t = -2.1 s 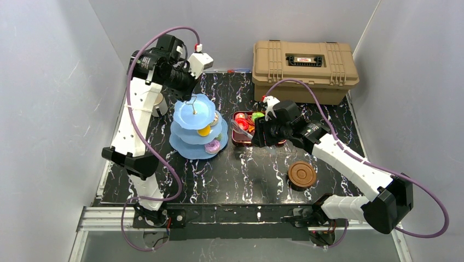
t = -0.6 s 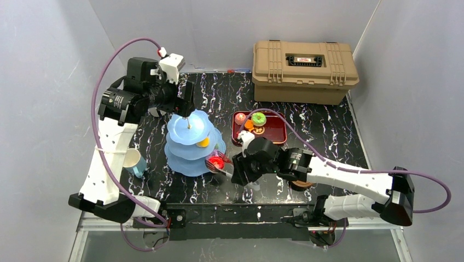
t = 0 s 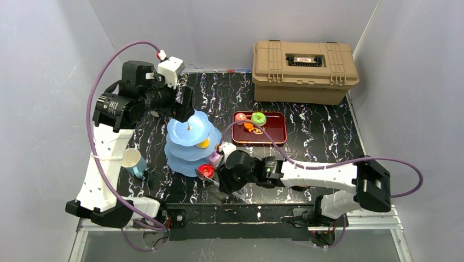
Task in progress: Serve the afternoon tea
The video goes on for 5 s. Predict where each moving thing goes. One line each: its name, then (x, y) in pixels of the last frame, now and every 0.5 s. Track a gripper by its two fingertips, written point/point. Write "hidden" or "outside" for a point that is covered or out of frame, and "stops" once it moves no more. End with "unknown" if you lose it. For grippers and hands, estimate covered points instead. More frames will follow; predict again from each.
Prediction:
blue three-tier cake stand: (194, 145) (194, 145) (194, 145) (194, 145) (194, 145) (194, 145) (194, 145) (194, 145) (194, 145) (194, 144) (191, 133)
metal serving tongs: (220, 185) (215, 178) (214, 178) (213, 178) (213, 178) (214, 178) (215, 178) (221, 178) (229, 178) (238, 173) (253, 157)
red donut: (207, 172) (200, 165) (199, 165) (198, 165) (198, 165) (198, 165) (199, 166) (199, 166) (199, 166) (199, 166) (200, 154)
purple donut: (214, 156) (214, 156) (214, 156) (214, 156) (214, 156) (214, 156) (214, 156) (214, 156) (214, 156) (214, 156) (213, 144)
yellow pastry: (203, 141) (203, 141) (203, 141) (203, 141) (203, 141) (203, 141) (203, 141) (202, 140) (203, 141) (203, 140) (202, 129)
robot's left gripper: (173, 102)/(194, 111) (178, 110)/(197, 122) (179, 112)/(196, 125) (179, 113)/(197, 126) (179, 113)/(197, 126) (179, 113)/(197, 125) (179, 112)/(197, 125) (180, 117)/(197, 129) (181, 106)/(197, 118) (190, 111)/(190, 111) (185, 98)/(185, 98)
robot's right gripper: (220, 188)/(229, 181) (212, 182)/(221, 175) (210, 182)/(219, 175) (210, 181)/(219, 174) (209, 181)/(219, 175) (212, 183)/(221, 176) (211, 182)/(222, 174) (221, 183)/(231, 176) (230, 187)/(240, 181) (239, 182)/(249, 176) (251, 161)/(262, 157)

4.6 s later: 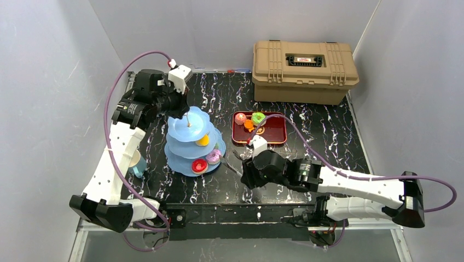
blue three-tier cake stand: (194, 144) (191, 130) (195, 132) stops
metal serving tongs: (241, 172) (257, 152) (263, 141) (265, 139) (266, 137) (266, 137) (265, 135) (265, 130) (240, 144) (227, 152) (216, 153)
red donut: (199, 166) (201, 150) (207, 151) stops
green donut: (258, 119) (258, 119) (258, 119) (258, 119) (258, 118) (259, 117) (259, 116) (256, 114) (223, 127) (208, 135) (198, 137)
purple donut: (214, 156) (212, 139) (217, 139) (217, 139) (217, 139) (217, 139) (217, 139) (217, 139) (217, 139) (217, 139) hidden
yellow pastry: (203, 140) (202, 125) stops
robot's left gripper: (189, 108)/(189, 108) (184, 96)/(184, 96) (177, 98)/(192, 94) (174, 98)/(195, 106) (170, 103)/(191, 113) stops
robot's right gripper: (242, 179)/(251, 173) (255, 156)/(265, 152) (263, 145)/(273, 143) (263, 141)/(274, 140) (263, 138)/(274, 137) (262, 137)/(273, 136) (262, 136)/(273, 135) (263, 133)/(273, 131) (237, 150)/(247, 145) (226, 160)/(235, 155) (213, 161)/(223, 156)

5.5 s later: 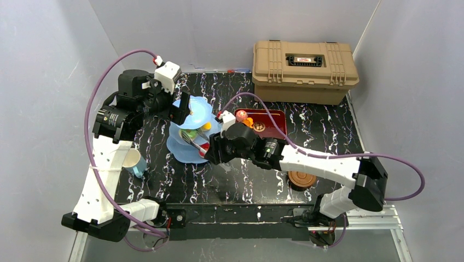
metal serving tongs: (206, 151) (205, 152) (205, 153) (222, 149) (250, 142) (256, 139) stops
robot's right gripper: (205, 156)/(215, 151) (204, 159)/(213, 154) (204, 159)/(215, 154) (208, 159)/(219, 154) (242, 158)/(252, 154) (255, 143)/(265, 141) (254, 142)/(264, 139) (252, 139)/(262, 136) stops

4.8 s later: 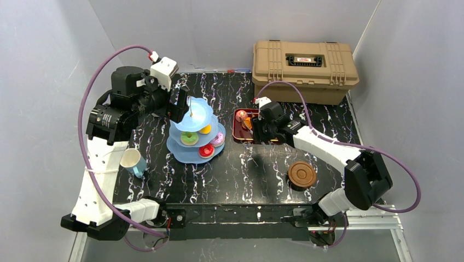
metal serving tongs: (254, 138) (254, 138) (253, 135) (255, 135) (257, 136) (253, 145) (249, 154) (247, 157) stops
red donut: (207, 151) (207, 151) (207, 151) (207, 151) (207, 151) (207, 151) (207, 151) hidden hidden (199, 151) (196, 148)
robot's left gripper: (166, 96)/(188, 107) (166, 97)/(188, 107) (183, 103)/(197, 125) (241, 127)/(235, 151) (249, 124)/(247, 134) (247, 130)/(246, 135) (248, 130)/(247, 136) (244, 128)/(243, 135) (232, 134)/(230, 153) (226, 146)/(222, 165) (228, 149)/(224, 166)
robot's right gripper: (254, 137)/(264, 134) (254, 141)/(264, 138) (252, 140)/(261, 137) (249, 139)/(258, 137) (250, 142)/(258, 140) (249, 143)/(258, 142) (245, 144)/(258, 142) (248, 147)/(262, 145) (254, 165)/(272, 158) (254, 164)/(263, 159) (255, 165)/(255, 165)

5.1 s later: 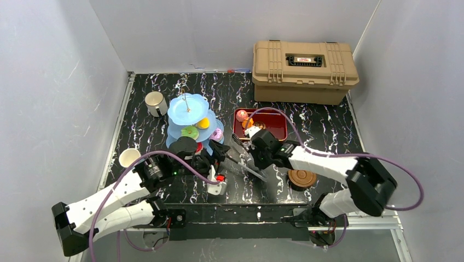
metal serving tongs: (246, 161) (247, 158) (248, 155) (248, 156) (249, 155) (251, 154) (252, 152) (252, 149) (251, 149) (252, 138) (254, 138)
robot's left gripper: (229, 149)/(225, 167) (241, 155)/(233, 167) (243, 144)/(238, 152) (240, 147)/(238, 149) (241, 145)/(240, 148) (242, 145)/(240, 148) (243, 143)/(242, 145) (245, 137)/(240, 149) (233, 117)/(234, 138) (218, 114)/(223, 137) (214, 116)/(219, 138)
robot's right gripper: (256, 164)/(256, 164) (258, 159)/(259, 159) (259, 160)/(260, 160) (250, 162)/(269, 154) (248, 163)/(263, 153) (247, 167)/(261, 157) (241, 164)/(254, 155) (246, 160)/(256, 154) (250, 155)/(263, 149) (250, 144)/(263, 140) (253, 143)/(262, 140)

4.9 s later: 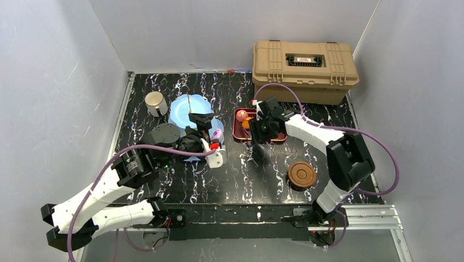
metal serving tongs: (254, 138) (255, 137) (256, 130) (247, 116) (225, 118) (221, 120) (224, 116) (226, 113) (237, 117) (253, 127) (261, 132)
round orange biscuit: (246, 124) (248, 121) (246, 116) (230, 96) (206, 101) (200, 105) (203, 108) (205, 111) stops
robot's left gripper: (214, 116)/(219, 138) (213, 116)/(218, 138) (212, 116)/(217, 138) (202, 103)/(212, 128) (192, 95)/(208, 119) stops
robot's right gripper: (252, 143)/(262, 140) (255, 143)/(260, 141) (254, 137)/(258, 135) (240, 118)/(245, 116) (222, 129)/(227, 126) (216, 130)/(221, 128) (214, 130)/(220, 127) (218, 125)/(225, 122) (232, 122)/(240, 120) (256, 140)/(265, 140) (256, 138)/(266, 137)

